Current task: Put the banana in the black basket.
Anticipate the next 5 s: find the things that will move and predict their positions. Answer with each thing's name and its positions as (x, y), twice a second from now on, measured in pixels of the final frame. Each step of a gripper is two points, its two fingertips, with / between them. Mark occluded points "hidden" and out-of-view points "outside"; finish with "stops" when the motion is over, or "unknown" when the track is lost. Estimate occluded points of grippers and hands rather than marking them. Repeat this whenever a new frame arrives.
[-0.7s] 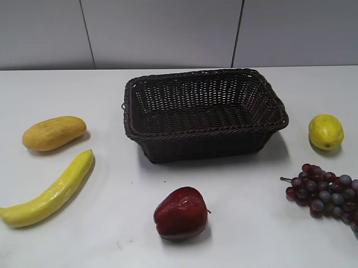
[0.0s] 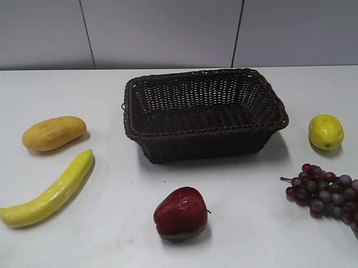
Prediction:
yellow banana: (54, 195) (54, 195) (54, 195) (54, 195) (54, 195) (54, 195) (51, 194) (50, 166) (72, 75) (140, 20) (208, 50)
robot's left gripper: outside outside outside outside (22, 179)/(44, 198) (34, 196)/(55, 213) (39, 206)/(55, 219) (44, 179)/(56, 188) (79, 48)/(92, 57) (186, 0)/(198, 12) (201, 87)/(210, 99)

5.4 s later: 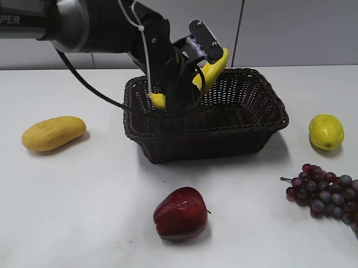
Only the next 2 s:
yellow banana: (193, 84) (205, 114) (208, 120) (205, 129) (200, 132)
robot's left gripper: (191, 98)/(198, 111) (178, 74)/(193, 101) (18, 60)/(51, 73) outside outside

